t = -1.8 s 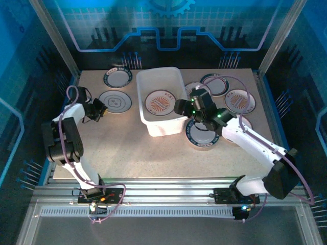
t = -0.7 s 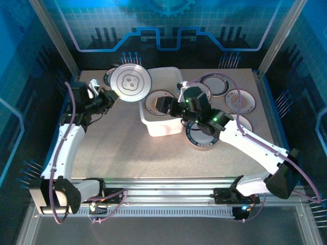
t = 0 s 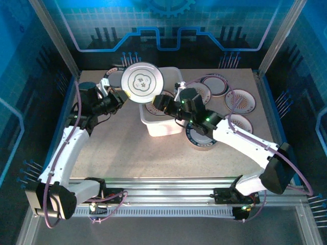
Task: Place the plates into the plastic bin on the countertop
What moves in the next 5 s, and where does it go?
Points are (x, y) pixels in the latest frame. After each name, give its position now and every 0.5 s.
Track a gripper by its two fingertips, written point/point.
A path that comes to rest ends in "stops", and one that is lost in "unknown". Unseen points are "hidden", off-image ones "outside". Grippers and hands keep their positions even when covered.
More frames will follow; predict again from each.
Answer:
white plate with thin dark rim: (142, 83) (145, 83) (144, 82) (144, 82) (145, 84) (152, 85) (157, 86) (160, 88) (160, 90) (158, 91) (159, 94)
robot's left gripper: (129, 95)/(129, 95) (131, 96)/(131, 96) (131, 96)/(131, 96) (130, 97)/(131, 96) (127, 99)/(133, 94) (118, 96)/(125, 89) (110, 97)/(117, 87) (109, 97)/(115, 88) stops
robot's right gripper: (154, 100)/(161, 103) (154, 99)/(158, 102) (154, 98)/(156, 99) (154, 97)/(155, 97) (155, 98)/(155, 98) (161, 98)/(162, 98) (168, 95)/(168, 96) (166, 97)/(166, 98) (164, 101)/(165, 101) (162, 100)/(162, 100) (160, 102)/(161, 103)

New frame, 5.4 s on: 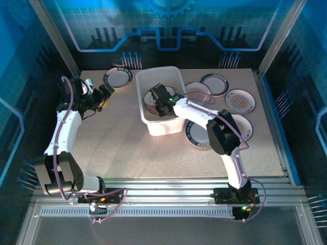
robot's left gripper: (108, 100)/(114, 91) (108, 101)/(114, 91) (108, 102)/(114, 92) (108, 104)/(114, 94) (108, 104)/(114, 94) (108, 104)/(114, 94) (108, 105)/(115, 95) (109, 106)/(116, 97) (106, 102)/(113, 92) (109, 95)/(114, 84) (112, 94)/(116, 84)
robot's right gripper: (160, 104)/(160, 105) (159, 104)/(159, 106) (157, 100)/(160, 110) (156, 92)/(162, 108) (154, 91)/(161, 106) (154, 91)/(162, 106) (153, 93)/(163, 107) (155, 95)/(166, 108) (150, 76)/(164, 87) (164, 78)/(178, 85) (177, 79)/(188, 85)

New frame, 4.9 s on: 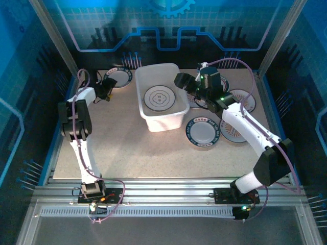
plate with green lettered rim: (118, 78) (118, 78) (118, 78) (119, 78) (120, 80) (121, 82) (114, 73) (114, 66) (131, 71) (140, 76) (140, 77)
robot's left gripper: (112, 94)/(116, 84) (113, 91)/(117, 82) (114, 89)/(116, 81) (115, 88)/(116, 84) (116, 88)/(117, 87) (117, 96)/(117, 96) (108, 83)/(108, 83) (103, 77)/(103, 77) (121, 84)/(121, 83) (129, 90)/(129, 90) (128, 91)/(128, 91)
robot's right gripper: (177, 78)/(188, 84) (177, 82)/(186, 87) (178, 84)/(186, 89) (179, 86)/(186, 90) (180, 88)/(187, 92) (179, 92)/(186, 96) (180, 92)/(186, 96) (168, 93)/(174, 96) (154, 93)/(159, 96) (156, 91)/(159, 93) (155, 90)/(158, 93)

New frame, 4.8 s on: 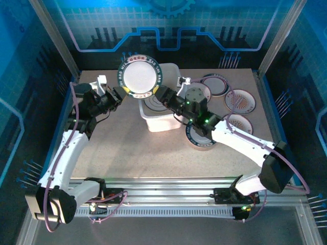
plate with green lettered rim: (140, 77) (140, 77) (141, 78) (142, 79) (143, 79) (155, 83) (161, 86) (159, 88) (157, 89) (158, 89) (158, 92)
robot's left gripper: (128, 90)/(128, 90) (128, 91)/(128, 91) (129, 92)/(129, 91) (129, 92)/(129, 92) (126, 93)/(131, 86) (113, 89)/(118, 81) (113, 92)/(118, 83) (112, 94)/(118, 84) (114, 95)/(119, 86) stops
robot's right gripper: (155, 89)/(158, 92) (157, 94)/(161, 98) (154, 92)/(157, 95) (154, 91)/(154, 92) (155, 91)/(155, 92) (168, 94)/(168, 94) (167, 95)/(167, 95) (166, 99)/(166, 99) (163, 98)/(163, 99) (161, 96)/(161, 97) (161, 99)/(161, 100)

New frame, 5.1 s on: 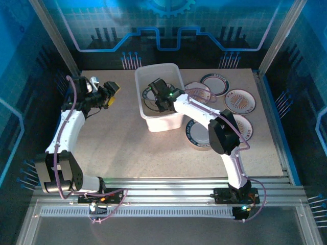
plate with green lettered rim: (158, 92) (158, 95) (158, 96) (158, 96) (158, 96) (158, 96) (158, 97) stops
robot's left gripper: (114, 97)/(120, 88) (115, 98)/(120, 88) (115, 99)/(120, 89) (115, 100)/(120, 91) (115, 101)/(120, 91) (116, 101)/(121, 91) (117, 101)/(123, 92) (119, 101)/(125, 92) (133, 108)/(142, 102) (138, 107)/(147, 104) (138, 108)/(142, 107)
robot's right gripper: (161, 100)/(161, 100) (159, 101)/(160, 102) (156, 94)/(159, 106) (154, 91)/(159, 107) (153, 90)/(160, 105) (154, 91)/(165, 105) (155, 92)/(165, 105) (150, 78)/(163, 90) (172, 80)/(186, 88) (207, 117)/(217, 123) (208, 132)/(217, 139)

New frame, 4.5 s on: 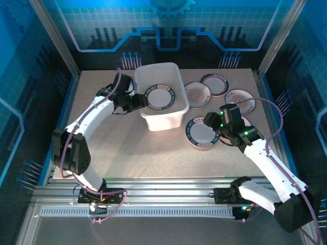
plate with green lettered rim: (159, 97) (158, 100) (157, 102) (156, 107) (155, 113) stops
deep plate with green lettered rim: (202, 132) (202, 132) (202, 132) (202, 132) (202, 132) (202, 132) (202, 131) (202, 129) (210, 117) (206, 97) (178, 91)
white plastic bin: (161, 96) (160, 99) (158, 101) (157, 107) (156, 113) stops
robot's left gripper: (138, 107)/(146, 104) (138, 108)/(142, 107) (136, 112)/(139, 111) (132, 125)/(134, 125) (130, 132)/(137, 129) (125, 124)/(136, 120) (123, 119)/(134, 115) (119, 116)/(129, 111) (119, 118)/(129, 112) (121, 124)/(131, 118) (131, 126)/(140, 121)
robot's right gripper: (207, 118)/(217, 125) (208, 133)/(217, 139) (210, 137)/(218, 143) (210, 140)/(217, 146) (211, 140)/(217, 145) (211, 140)/(215, 144) (212, 139)/(214, 142) (214, 135)/(215, 136) (220, 132)/(221, 133) (223, 107)/(223, 108) (190, 98)/(191, 98)

